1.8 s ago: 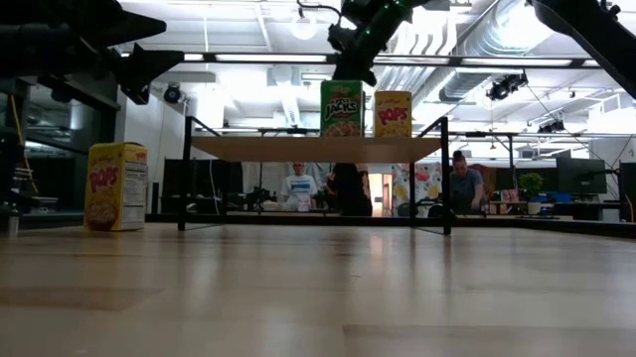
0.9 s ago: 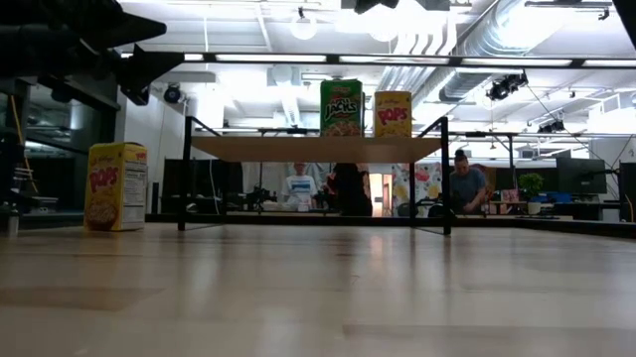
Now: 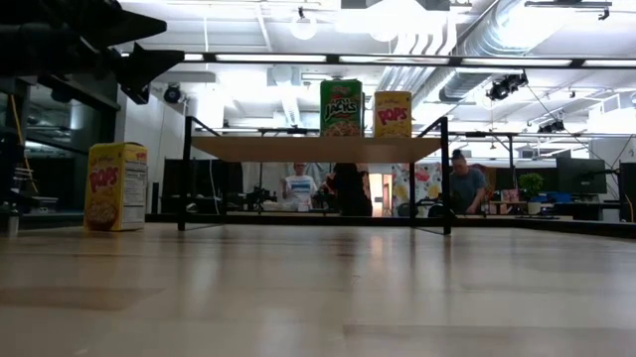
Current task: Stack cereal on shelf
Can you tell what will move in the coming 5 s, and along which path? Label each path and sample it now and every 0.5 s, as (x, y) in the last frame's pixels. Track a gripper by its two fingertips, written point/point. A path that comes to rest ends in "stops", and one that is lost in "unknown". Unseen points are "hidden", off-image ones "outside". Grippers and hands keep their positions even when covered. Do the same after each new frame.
robot's left gripper: (183, 54)/(167, 29) (184, 52)/(168, 28) (183, 37)/(167, 14) (184, 39)/(168, 18) (186, 42)/(172, 19) (201, 61)/(188, 42) (134, 93)/(117, 89) (129, 122)/(104, 127) (138, 139)/(112, 145) (135, 155)/(109, 159) (130, 162)/(103, 164)
robot's right gripper: outside (445, 8)/(445, 8) outside outside/(444, 21) outside/(443, 23) (444, 9)/(441, 34) (444, 13)/(441, 37) (443, 16)/(441, 39) (443, 21)/(440, 43) stops

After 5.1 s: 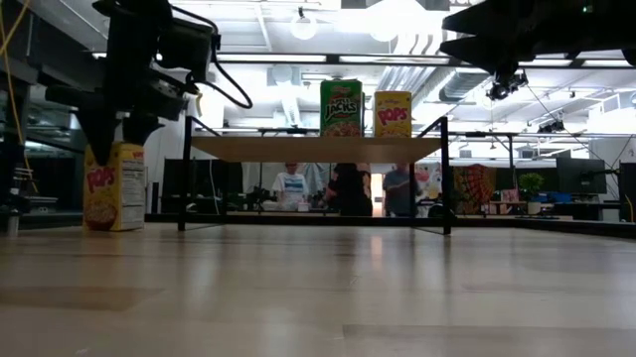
yellow Corn Pops cereal box: (114, 186) (114, 166) (126, 118) (176, 71) (274, 42) (318, 63) (344, 77) (332, 90) (317, 94) (305, 88) (301, 63)
robot's left gripper: (129, 162)/(104, 164) (124, 143)/(111, 143) (124, 103)/(111, 98) (176, 38)/(165, 27) (268, 25)/(259, 18) (325, 42)/(319, 39) (333, 63)/(329, 61) (321, 75)/(318, 75) (303, 80)/(299, 80) (302, 76)/(298, 77) (285, 50)/(286, 46)
robot's right gripper: (443, 22)/(440, 44) (443, 23)/(440, 45) (443, 24)/(440, 45) (443, 23)/(440, 45) (443, 22)/(440, 45) (444, 20)/(440, 43) (445, 9)/(441, 34) stops

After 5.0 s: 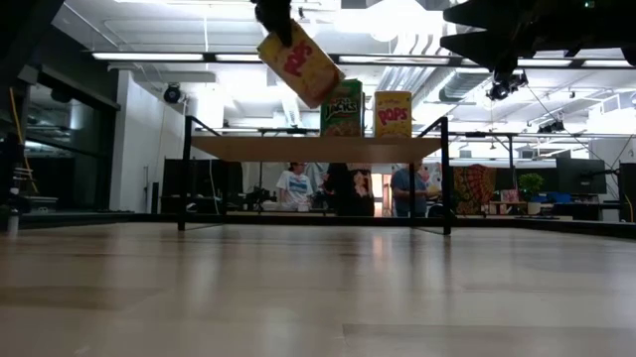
yellow Corn Pops cereal box: (301, 63) (308, 45) (313, 27) (315, 26) (331, 31) (368, 56) (385, 73) (390, 86) (395, 98) (402, 108) (402, 111)
robot's left gripper: (285, 50)/(286, 46) (290, 39)/(289, 30) (294, 15)/(289, 4) (306, 11)/(300, 0) outside (371, 27)/(373, 22) (385, 58)/(386, 55) (395, 76)/(396, 74) (393, 81)/(395, 81) (396, 77)/(399, 77) (395, 73)/(399, 73)
robot's right gripper: (444, 14)/(440, 39) (440, 5)/(436, 33) (371, 2)/(371, 4) (359, 25)/(359, 25) (368, 32)/(368, 32) (438, 27)/(438, 27) stops

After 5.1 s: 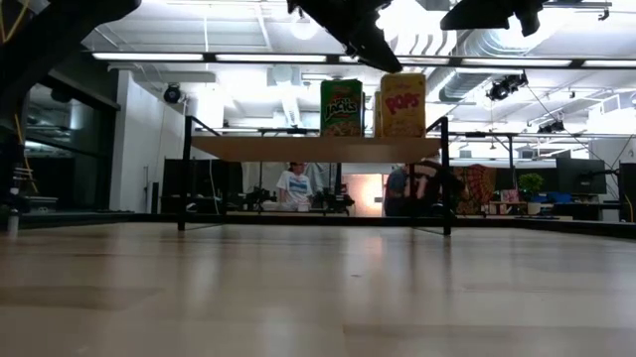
robot's left gripper: (394, 68)/(398, 68) (378, 32)/(383, 28) outside (301, 2)/(301, 1) outside outside stops
robot's right gripper: (440, 25)/(440, 25) (439, 25)/(439, 25) (438, 25)/(438, 25) (437, 24)/(437, 24) (416, 78)/(416, 78) (415, 94)/(415, 94) (418, 105)/(418, 105) (440, 116)/(440, 116) (425, 110)/(425, 110) (419, 113)/(419, 113) (450, 73)/(450, 73)

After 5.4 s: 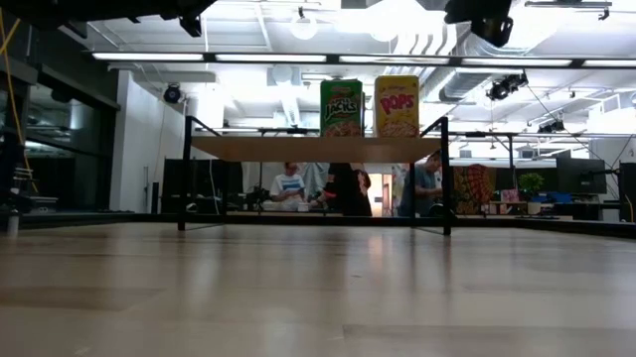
robot's right gripper: (445, 14)/(445, 20) (492, 14)/(500, 56) outside outside outside outside outside outside outside outside outside

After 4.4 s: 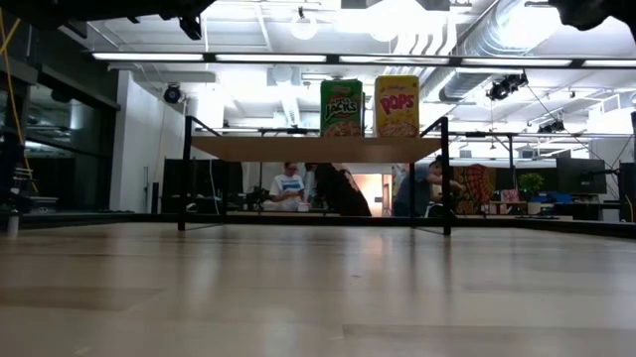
blue Rice Krispies cereal box: (634, 178) (634, 180) (634, 180) (634, 180) (634, 180) (633, 182) (634, 177) (588, 123) (450, 73) (359, 51) (345, 45)
robot's left gripper: outside outside outside outside outside outside outside outside outside (285, 28)/(264, 1) (324, 43)/(302, 6)
robot's right gripper: outside outside outside outside outside outside outside outside (405, 51)/(416, 64) (352, 29)/(358, 49) (349, 26)/(355, 46)

